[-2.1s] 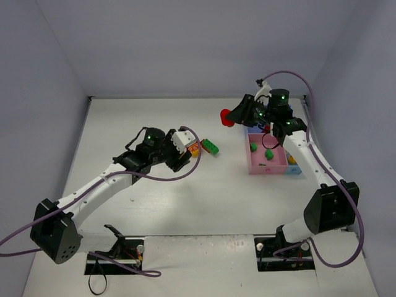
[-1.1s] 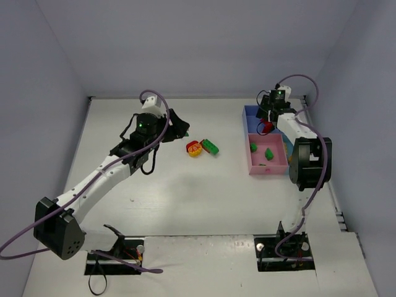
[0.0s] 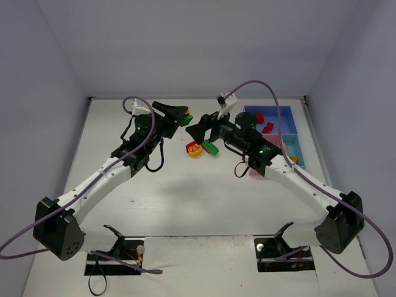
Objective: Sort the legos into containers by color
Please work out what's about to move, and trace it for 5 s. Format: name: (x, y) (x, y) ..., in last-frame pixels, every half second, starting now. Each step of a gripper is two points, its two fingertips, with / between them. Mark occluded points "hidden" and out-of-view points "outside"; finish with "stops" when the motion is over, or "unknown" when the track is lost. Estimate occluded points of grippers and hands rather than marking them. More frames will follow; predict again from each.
green square brick: (186, 120) (185, 117) (185, 117) (197, 135) hidden (260, 155) (257, 156) (257, 156) hidden (257, 156) (257, 156)
yellow rectangular brick: (186, 113) (184, 111) (185, 112) (182, 114) (185, 125) (179, 137) (183, 145) (190, 147) hidden (212, 140) hidden
robot's left gripper: (181, 119)/(186, 108) (179, 117)/(184, 106) (181, 118)/(185, 107) (179, 122)/(184, 111) (177, 126)/(185, 117) (177, 138)/(190, 139) (184, 142)/(194, 151) (190, 139)/(198, 152) (193, 139)/(201, 154) (188, 135)/(202, 155) (175, 147)/(193, 160)
robot's right gripper: (187, 127)/(202, 119) (179, 124)/(193, 118) (179, 120)/(188, 116) (187, 130)/(193, 128) (240, 137)/(248, 138) (262, 147)/(270, 151) (241, 135)/(255, 140) (198, 139)/(208, 137) (187, 149)/(195, 147) (199, 143)/(205, 142) (277, 128)/(285, 130)

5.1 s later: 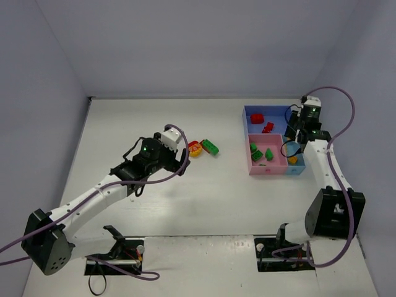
long green brick: (210, 147) (210, 147) (210, 147) (210, 147) (210, 147) (210, 147) (210, 144) (206, 141) (197, 141) stops
red rectangular brick: (206, 147) (206, 147) (206, 147) (206, 147) (206, 147) (206, 147) (206, 144) (201, 141) (192, 142) hidden hidden
robot's left gripper: (171, 150)/(189, 161) (171, 155)/(188, 164) (172, 156)/(189, 166) (170, 156)/(188, 164) (162, 158)/(182, 161) (160, 161)/(179, 164) (158, 162)/(178, 163) (167, 150)/(186, 147) (176, 136)/(192, 132) (178, 136)/(193, 133) (185, 136)/(192, 135)
robot's right gripper: (289, 131)/(297, 133) (297, 139)/(305, 139) (288, 141)/(302, 141) (230, 138)/(242, 132) (210, 149)/(220, 141) (210, 150)/(219, 143) (211, 150)/(215, 146) (209, 140)/(213, 135) (196, 150)/(200, 144) stops

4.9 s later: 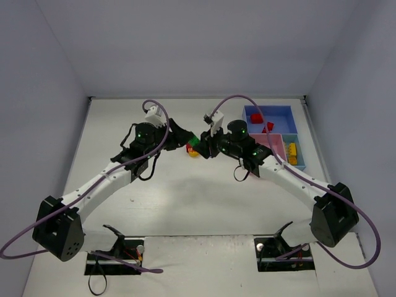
long green brick: (195, 142) (202, 141) (246, 131) (260, 147) hidden hidden hidden hidden hidden hidden hidden
small green brick: hidden hidden (183, 152) (187, 152) (191, 149) (194, 146) (194, 145) hidden hidden (194, 143) (196, 142)
red rectangular brick: hidden hidden (182, 154) (185, 155) (190, 153) (193, 149) (192, 148) (192, 148) (192, 148) (192, 147) (191, 144)
robot's left gripper: (184, 136)/(192, 134) (183, 137)/(190, 136) (175, 147)/(184, 146) (180, 148)/(188, 147) (183, 145)/(191, 143) (188, 142)/(195, 140) (189, 141)/(195, 138) (189, 141)/(195, 138) (188, 141)/(195, 138) (182, 141)/(192, 135) (182, 139)/(190, 134)
robot's right gripper: (193, 147)/(198, 143) (198, 146)/(203, 141) (248, 134)/(256, 133) (259, 150)/(272, 151) (230, 136)/(245, 132) (196, 146)/(207, 135) (191, 147)/(200, 138) (190, 146)/(198, 139) (191, 144)/(196, 140) (193, 147)/(198, 143) (194, 146)/(199, 141)

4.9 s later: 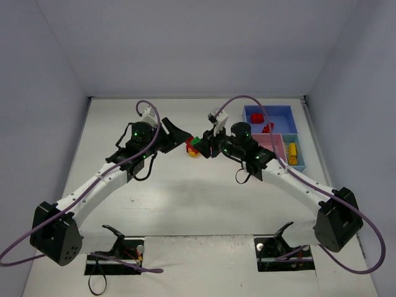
small green brick: (196, 142) (195, 140) (196, 139) (206, 136) (251, 150) (266, 158) hidden hidden hidden (266, 158) (266, 158)
red rectangular brick: (191, 144) (192, 145) (191, 146) (186, 159) (190, 156) (194, 152) (197, 147) (197, 145) (213, 131) hidden hidden
robot's left gripper: (182, 140)/(190, 135) (186, 139)/(192, 135) (189, 137)/(191, 136) (181, 153)/(184, 152) (185, 149)/(188, 148) (189, 144)/(192, 143) (193, 139)/(197, 138) (194, 138)/(197, 137) (183, 141)/(198, 136) (163, 144)/(181, 143) (164, 151)/(181, 152)
robot's right gripper: (194, 146)/(199, 141) (193, 145)/(198, 140) (193, 144)/(198, 140) (205, 134)/(211, 130) (266, 141)/(273, 143) (251, 144)/(268, 146) (206, 148)/(219, 136) (193, 152)/(201, 144) (207, 138)/(212, 135) (262, 118)/(269, 119) (255, 119)/(270, 121)

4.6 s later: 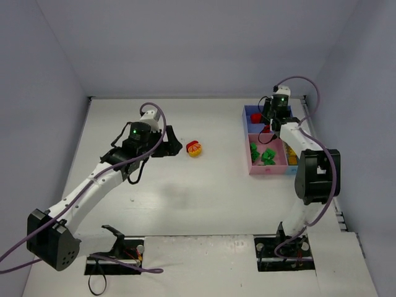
robot's left gripper: (163, 146)/(181, 145) (164, 151)/(181, 152) (164, 155)/(181, 156) (158, 162)/(176, 162) (155, 166)/(173, 166) (155, 168)/(172, 168) (155, 168)/(172, 168) (156, 169)/(174, 168) (171, 160)/(186, 159) (183, 148)/(195, 145) (192, 148)/(199, 145)
robot's right gripper: (263, 117)/(270, 119) (252, 119)/(268, 120) (196, 142)/(214, 131) (187, 164)/(203, 153) (185, 158)/(202, 147) (190, 156)/(203, 142) (189, 156)/(199, 143) (192, 158)/(199, 148) (195, 159)/(202, 147) stops

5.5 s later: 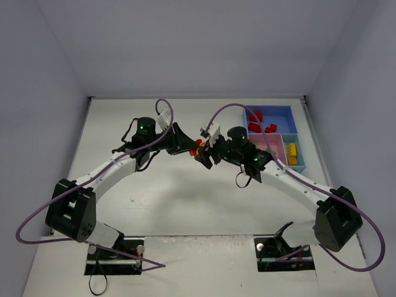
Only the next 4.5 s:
round yellow patterned brick: (200, 149) hidden hidden (293, 154) (292, 155) hidden hidden (292, 155) stops
red curved studded brick: (195, 147) (185, 141) (177, 146) (180, 151) (184, 154) (190, 151) (196, 147) (194, 147) (193, 144) (239, 119)
robot's left gripper: (194, 147)/(197, 145) (184, 140)/(187, 138) (175, 146)/(179, 145) (177, 150)/(182, 149) (181, 153)/(186, 153) (193, 151)/(198, 154) (193, 145)/(198, 150) (191, 143)/(196, 148) (190, 143)/(196, 149) (176, 144)/(193, 154)
robot's right gripper: (196, 157)/(205, 144) (227, 149)/(240, 142) (283, 139)/(295, 148) (292, 143)/(300, 155) (288, 136)/(301, 153) (251, 127)/(265, 135) (200, 137)/(209, 137) (190, 144)/(198, 143) (190, 146)/(193, 145) (237, 116)/(242, 117)

